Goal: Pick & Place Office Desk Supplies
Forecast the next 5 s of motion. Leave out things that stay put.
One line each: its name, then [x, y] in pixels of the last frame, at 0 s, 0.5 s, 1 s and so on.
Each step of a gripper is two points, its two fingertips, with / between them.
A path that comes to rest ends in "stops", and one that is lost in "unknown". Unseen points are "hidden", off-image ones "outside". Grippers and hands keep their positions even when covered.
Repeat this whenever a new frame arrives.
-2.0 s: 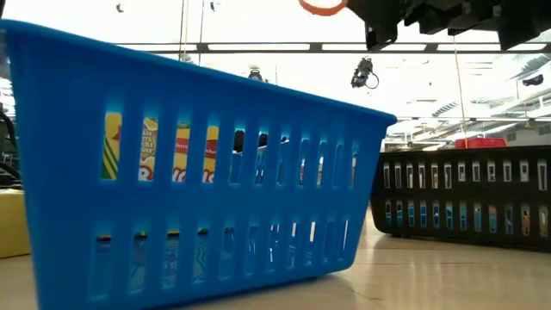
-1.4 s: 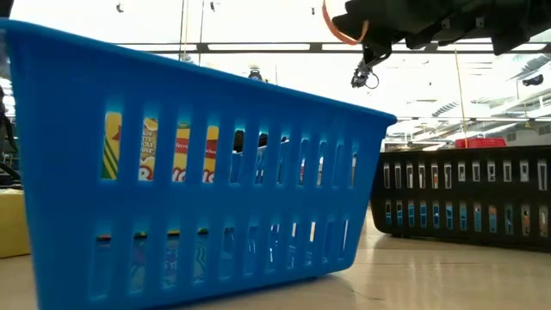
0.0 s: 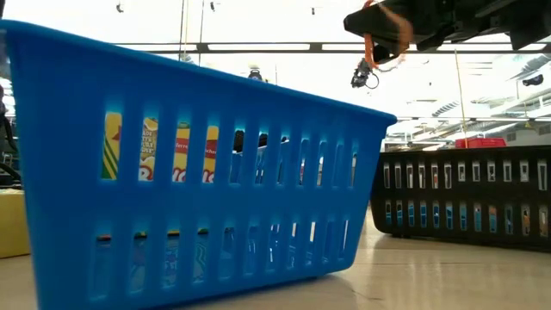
orange rubber band: [387, 34] [387, 35] [408, 63] [447, 112] [454, 121] [462, 131] hidden hidden hidden hidden hidden
left gripper: outside outside outside [159, 48]/[155, 51] [153, 58]/[146, 59] [146, 69]/[138, 67] [143, 68]/[136, 64] [140, 68]/[135, 61] stops
right gripper: [344, 25]/[348, 19] [346, 28]/[350, 22] [371, 65]/[375, 59] [402, 120]/[414, 112] [395, 133]/[424, 123] [387, 146]/[435, 133] [429, 124]/[464, 114] [471, 101]/[493, 95] [504, 83]/[517, 79] outside outside

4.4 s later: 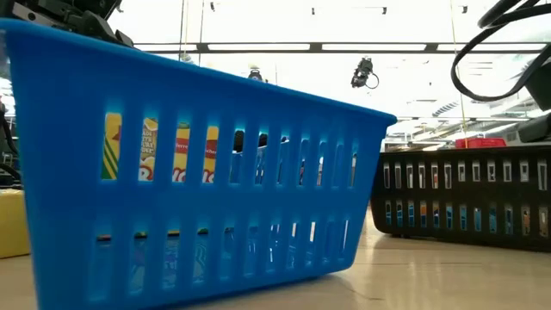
black plastic basket: [469, 196] [469, 196] [469, 196] [467, 196] [465, 196] [465, 196] [458, 196] [449, 196] stops
yellow Crayola crayon box: hidden hidden hidden hidden hidden hidden hidden [519, 79] [450, 78] [399, 69] [379, 68]
left gripper: [138, 67]/[133, 59] [138, 67]/[133, 59] [138, 67]/[133, 59] [138, 67]/[133, 59] [140, 66]/[135, 59] [152, 63]/[145, 61] [170, 42]/[162, 45] [201, 32]/[195, 37] [265, 18]/[271, 41] [313, 31]/[310, 60] [357, 40]/[345, 70]
right gripper: outside outside outside outside outside outside outside [529, 50]/[535, 50] [453, 47]/[459, 50] [408, 41]/[413, 45] [389, 42]/[394, 47]

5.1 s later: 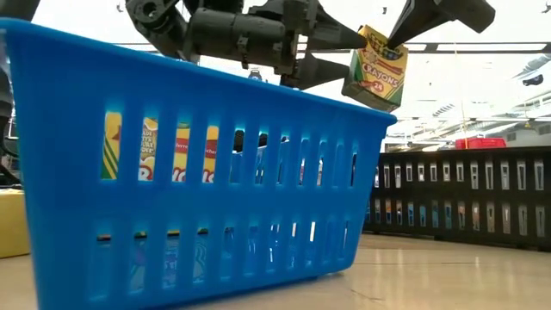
yellow Crayola crayon box: [376, 69] [363, 67] [355, 65] [335, 49] [315, 32] [267, 7] hidden hidden hidden [207, 32] [194, 25]
left gripper: [366, 41]/[353, 71] [370, 55]/[346, 76] [368, 60]/[355, 65] [348, 38]/[336, 44] [329, 16]/[317, 22] outside outside outside outside [248, 13]/[232, 20] [239, 6]/[224, 15]
right gripper: [386, 43]/[391, 47] [375, 41]/[379, 46] [365, 33]/[369, 38] outside outside outside outside outside outside outside outside

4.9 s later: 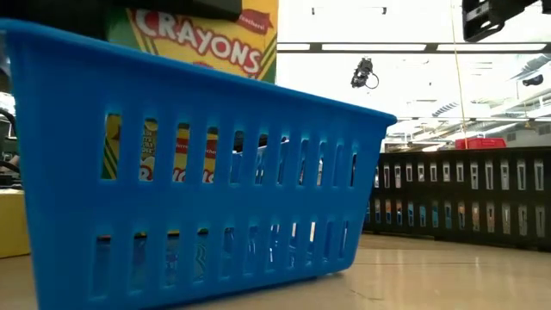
blue plastic basket: [189, 172] [189, 172] [189, 172] [189, 172] [189, 172] [202, 177] [215, 181] [214, 181] [184, 178] stops
yellow Crayola crayon box: [196, 26] [182, 24] [193, 38] [198, 49] [192, 57] [168, 67] [145, 44] [149, 44] [137, 92] [154, 114] [181, 128]
left gripper: [241, 7]/[226, 15] [231, 4]/[215, 13] [238, 18]/[223, 24] [247, 28]/[230, 31] [254, 28]/[235, 21] [148, 22]/[133, 41] outside outside outside outside outside
right gripper: outside outside outside [239, 46]/[243, 61] [237, 67]/[245, 82] [211, 84]/[222, 98] [184, 94]/[197, 106] [178, 93]/[191, 105] [175, 91]/[188, 104] [179, 86]/[190, 100] [185, 81]/[193, 96]

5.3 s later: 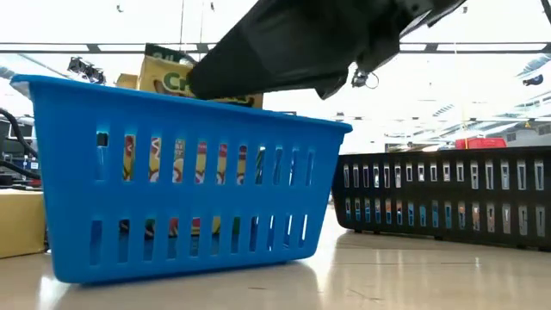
right gripper: [189, 77]/[195, 93] [214, 55]/[222, 69] outside outside [382, 36]/[399, 40] [441, 64]/[473, 56] [466, 61]/[499, 51] [484, 74]/[520, 67] [478, 80]/[512, 74] [463, 83]/[493, 78] [447, 82]/[474, 78]

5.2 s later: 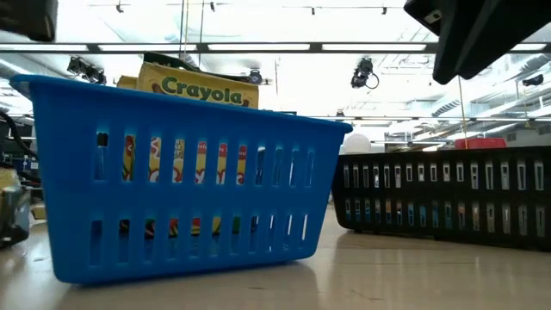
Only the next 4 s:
yellow Crayola crayon box: [0, 209] [13, 157] [22, 145] [38, 124] [82, 79] [153, 21] [198, 17] [219, 32] [220, 34]
left gripper: outside outside [9, 101]/[3, 105] [27, 79]/[22, 85] [71, 40]/[70, 47] [119, 3]/[125, 7] outside [205, 7]/[207, 11] [207, 9]/[208, 13]
right gripper: [441, 82]/[466, 77] [405, 62]/[428, 53] [305, 32]/[312, 39] [263, 21]/[268, 29] [234, 13]/[237, 20] [244, 18]/[249, 10] [267, 33]/[276, 2] [259, 40]/[265, 9] [245, 46]/[247, 15]

